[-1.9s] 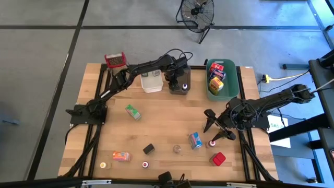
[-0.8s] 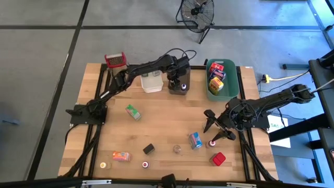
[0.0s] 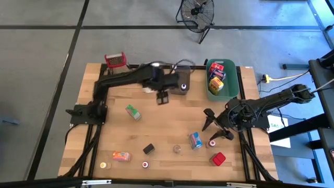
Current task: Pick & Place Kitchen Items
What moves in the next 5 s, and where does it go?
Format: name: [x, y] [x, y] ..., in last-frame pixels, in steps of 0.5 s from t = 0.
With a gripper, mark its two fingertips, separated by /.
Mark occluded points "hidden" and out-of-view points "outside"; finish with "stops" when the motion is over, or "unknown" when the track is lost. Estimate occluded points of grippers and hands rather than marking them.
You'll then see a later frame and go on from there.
robot's left gripper: [162, 83]/[164, 92] [141, 92]/[143, 101] [141, 87]/[143, 95] [146, 92]/[147, 101] [148, 94]/[148, 103] stops
robot's right gripper: [209, 140]/[202, 131] [206, 136]/[199, 127] [203, 126]/[200, 115] [207, 124]/[206, 114] [212, 127]/[213, 118] [212, 130]/[215, 122] [213, 132]/[216, 124] [210, 132]/[213, 124] [206, 129]/[209, 121] stops

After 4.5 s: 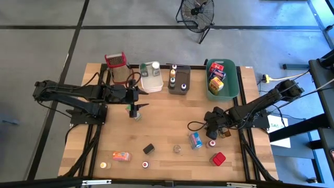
clear spice jar: [207, 126] [207, 126] [207, 126] [205, 125] [200, 122] [194, 119] [188, 115] [184, 113] [182, 112] [180, 112] [179, 111]
robot's left gripper: [149, 95]/[149, 104] [149, 95]/[149, 104] [149, 95]/[149, 104] [149, 95]/[149, 104] [150, 96]/[150, 105] [160, 99]/[160, 108] [177, 106]/[176, 116] [179, 108]/[176, 115] [180, 107]/[177, 115] [178, 109]/[174, 115] [180, 109]/[176, 115]
robot's right gripper: [205, 129]/[208, 121] [205, 129]/[207, 121] [204, 128]/[206, 120] [204, 128]/[205, 122] [202, 127]/[203, 120] [192, 124]/[190, 116] [187, 122]/[184, 115] [182, 118]/[180, 110] [179, 115]/[176, 107] [178, 114]/[175, 107] [175, 113]/[173, 106]

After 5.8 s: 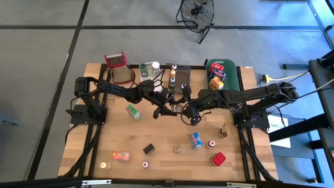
clear spice jar: [177, 108] [177, 108] [177, 108] [177, 108] [177, 107] [179, 107] [179, 107] [179, 107] [179, 106] [175, 103] [169, 99]
robot's left gripper: [181, 111]/[177, 117] [181, 110]/[178, 115] [181, 110]/[178, 115] [181, 110]/[178, 115] [182, 110]/[178, 115] [182, 109]/[179, 114] [183, 108]/[180, 113] [183, 108]/[180, 113] [183, 109]/[180, 114] [183, 107]/[180, 112] [175, 100]/[169, 106]
robot's right gripper: [175, 110]/[173, 103] [176, 111]/[174, 103] [176, 111]/[174, 104] [176, 113]/[174, 105] [176, 113]/[174, 105] [176, 110]/[174, 103] [177, 110]/[175, 103] [177, 111]/[175, 103] [177, 112]/[175, 104] [177, 113]/[175, 101] [180, 109]/[181, 97]

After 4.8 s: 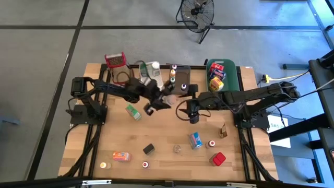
robot's right gripper: [179, 111]/[179, 99] [179, 112]/[180, 100] [181, 128]/[177, 115] [176, 111]/[179, 98] [169, 106]/[173, 93] [167, 107]/[171, 93] [166, 104]/[169, 91] [167, 103]/[169, 93] [167, 103]/[168, 94] [167, 102]/[168, 93] [168, 100]/[171, 92]

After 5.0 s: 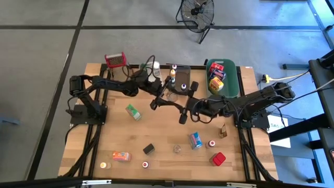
clear spice jar: [172, 97] [184, 106] [185, 113] [180, 116] [176, 119] [174, 120] [174, 121] [174, 122] [174, 123] [173, 121] [172, 119]
robot's left gripper: [180, 95]/[174, 105] [179, 97]/[174, 106] [176, 103]/[172, 113] [175, 113]/[171, 120] [175, 118]/[169, 124] [178, 120]/[171, 125] [177, 121]/[170, 126] [176, 121]/[169, 127] [175, 122]/[167, 128] [174, 123]/[167, 129] [174, 118]/[168, 125]
robot's right gripper: [168, 100]/[171, 92] [177, 103]/[180, 96] [181, 115]/[182, 108] [175, 123]/[175, 117] [172, 125]/[172, 119] [172, 125]/[171, 120] [172, 125]/[171, 120] [171, 127]/[170, 121] [171, 128]/[169, 122] [170, 125]/[170, 120] [170, 124]/[170, 118]

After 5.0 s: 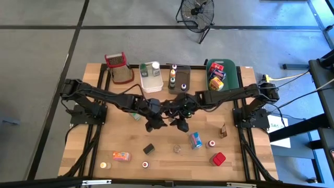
clear spice jar: [172, 119] [170, 117] [163, 112] [158, 109] [157, 110] [156, 111] [156, 112] stops
robot's left gripper: [174, 118]/[168, 125] [161, 103]/[157, 111] [150, 100]/[148, 107] [144, 100]/[146, 106] [144, 99]/[148, 108] [151, 107]/[152, 119] [157, 105]/[157, 117] [161, 110]/[159, 122] stops
robot's right gripper: [170, 124]/[170, 118] [168, 122]/[168, 116] [159, 116]/[159, 109] [154, 112]/[153, 104] [154, 111]/[153, 103] [155, 117]/[152, 109] [154, 117]/[152, 109] [154, 117]/[152, 108] [154, 117]/[153, 108] [155, 117]/[153, 108] [155, 120]/[153, 109]

